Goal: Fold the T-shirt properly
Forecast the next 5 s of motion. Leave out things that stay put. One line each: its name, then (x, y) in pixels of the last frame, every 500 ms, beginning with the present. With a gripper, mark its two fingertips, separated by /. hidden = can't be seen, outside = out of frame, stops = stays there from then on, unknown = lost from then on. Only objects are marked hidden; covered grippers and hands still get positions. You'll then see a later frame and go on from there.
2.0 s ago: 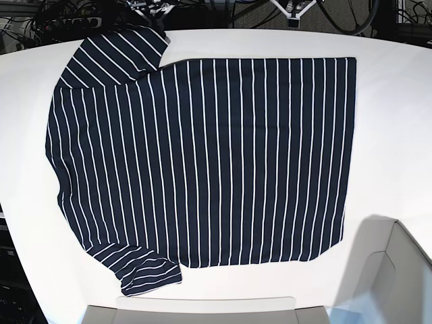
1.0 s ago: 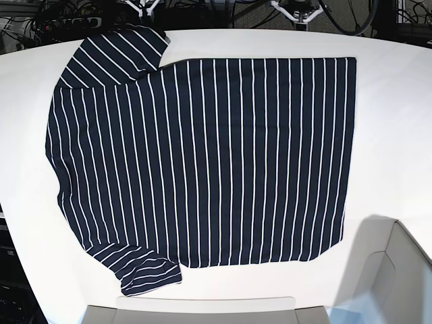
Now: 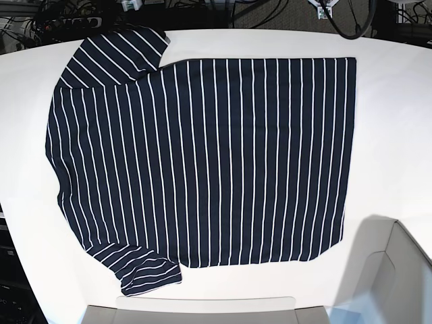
left gripper: (136, 3)/(132, 3) outside (99, 28)/(94, 30) (115, 89)/(109, 92) (93, 105)/(87, 108) (80, 55)/(75, 62) (78, 53)/(71, 63) (81, 51)/(74, 62) (100, 59)/(95, 66) (107, 62)/(102, 68) (105, 61)/(100, 67)
right gripper: (321, 9)/(325, 9) (341, 16)/(346, 16) (378, 37)/(383, 37) (391, 93)/(398, 94) (365, 106)/(372, 107) (350, 102)/(358, 103) (349, 102)/(357, 103) (349, 102)/(357, 103) (348, 100)/(356, 101) (347, 91)/(355, 94) (347, 77)/(353, 83)

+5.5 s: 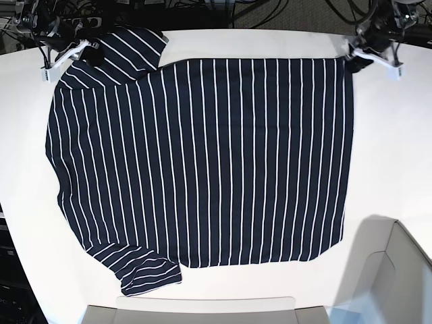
navy white-striped T-shirt: (195, 159) (195, 159) (195, 159) (195, 159) (194, 159) (194, 159) (191, 155) (190, 164) (190, 177) (190, 184) (190, 188)
left gripper: (103, 61)/(99, 65) (102, 60)/(98, 65) (102, 60)/(98, 65) (96, 62)/(92, 67) (90, 65)/(86, 69) (84, 67)/(80, 71) (70, 75)/(66, 79) (70, 100)/(66, 104) (77, 133)/(73, 136) (86, 159)/(82, 163) (93, 173)/(88, 179)
right gripper: (346, 63)/(351, 72) (335, 69)/(338, 74) (345, 70)/(348, 74) (346, 69)/(350, 74) (348, 69)/(351, 74) (350, 69)/(353, 74) (355, 78)/(359, 83) (358, 107)/(362, 111) (352, 143)/(355, 147) (348, 180)/(351, 185) (349, 197)/(354, 203)

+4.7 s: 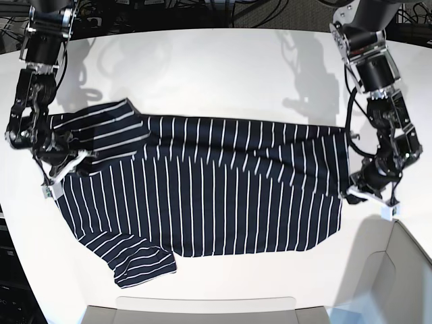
navy white-striped T-shirt: (190, 187) (190, 190) (190, 191) (190, 191) (190, 182) (198, 155) (210, 120) (212, 114) stops
left gripper: (90, 169)/(86, 173) (96, 176)/(90, 183) (76, 188)/(69, 197) (89, 173)/(82, 182) (96, 152)/(90, 157) (97, 118)/(92, 122) (94, 92)/(89, 96) (85, 130)/(78, 136) (92, 172)/(85, 177) (92, 161)/(85, 166) (94, 161)/(88, 167)
right gripper: (346, 195)/(350, 200) (351, 199)/(356, 206) (355, 192)/(361, 200) (329, 175)/(336, 181) (318, 158)/(324, 162) (325, 122)/(330, 125) (343, 84)/(348, 86) (350, 98)/(356, 100) (357, 123)/(364, 124) (361, 138)/(368, 139) (362, 145)/(369, 146)

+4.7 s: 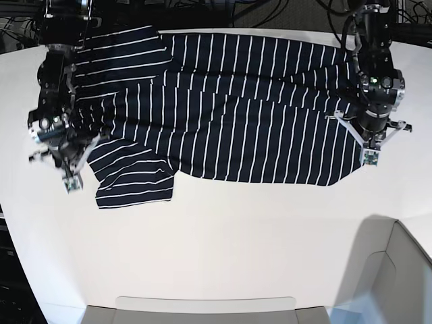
left gripper: (85, 156)/(78, 161) (101, 165)/(94, 172) (116, 174)/(111, 182) (127, 179)/(123, 187) (127, 178)/(124, 183) (125, 175)/(122, 181) stops
right gripper: (364, 145)/(371, 146) (361, 145)/(368, 146) (358, 144)/(365, 145) (356, 158)/(361, 163) (358, 178)/(361, 188) (360, 170)/(364, 180) (355, 158)/(359, 167) (350, 147)/(354, 155) (354, 142)/(358, 150) (354, 141)/(359, 149) (356, 152)/(361, 160)

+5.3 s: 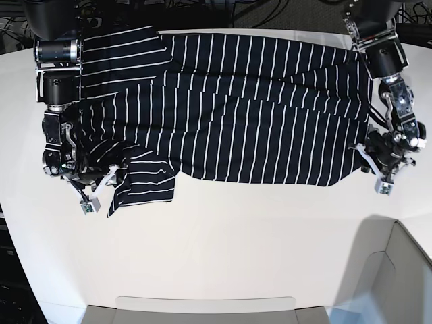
left gripper: (125, 174)/(121, 180) (125, 174)/(121, 180) (125, 174)/(121, 180) (125, 174)/(121, 180) (125, 174)/(121, 180) (125, 175)/(122, 180) (126, 176)/(123, 182) (138, 181)/(135, 185) (119, 191)/(115, 195) (100, 195)/(96, 199) (91, 167)/(87, 171)
right gripper: (358, 163)/(364, 171) (360, 167)/(364, 175) (353, 157)/(357, 166) (361, 156)/(365, 165) (357, 152)/(360, 161) (347, 157)/(350, 165) (336, 165)/(340, 172) (337, 163)/(340, 169) (351, 167)/(354, 171) (368, 166)/(371, 170) (373, 151)/(376, 155)

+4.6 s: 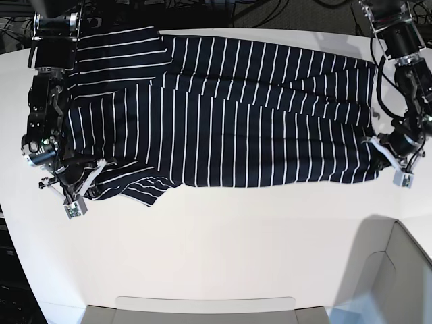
navy white-striped T-shirt: (211, 114) (209, 101) (206, 87) (203, 82) (204, 78) (204, 75) (204, 75) (198, 76) (189, 78) (199, 84) (221, 92)
left gripper: (97, 192)/(92, 196) (89, 161)/(85, 165) (84, 130)/(80, 134) (87, 100)/(83, 104) (80, 90)/(76, 94) (79, 86)/(75, 90) (80, 85)/(74, 91) (81, 86)/(73, 94) (81, 90)/(73, 98) (75, 97)/(66, 104) (65, 106)/(55, 111)
right gripper: (374, 162)/(377, 166) (373, 148)/(376, 152) (376, 124)/(379, 128) (372, 101)/(375, 105) (374, 94)/(378, 98) (374, 86)/(378, 90) (370, 80)/(374, 85) (360, 85)/(364, 91) (347, 97)/(350, 103) (356, 109)/(360, 114) (381, 121)/(384, 125)

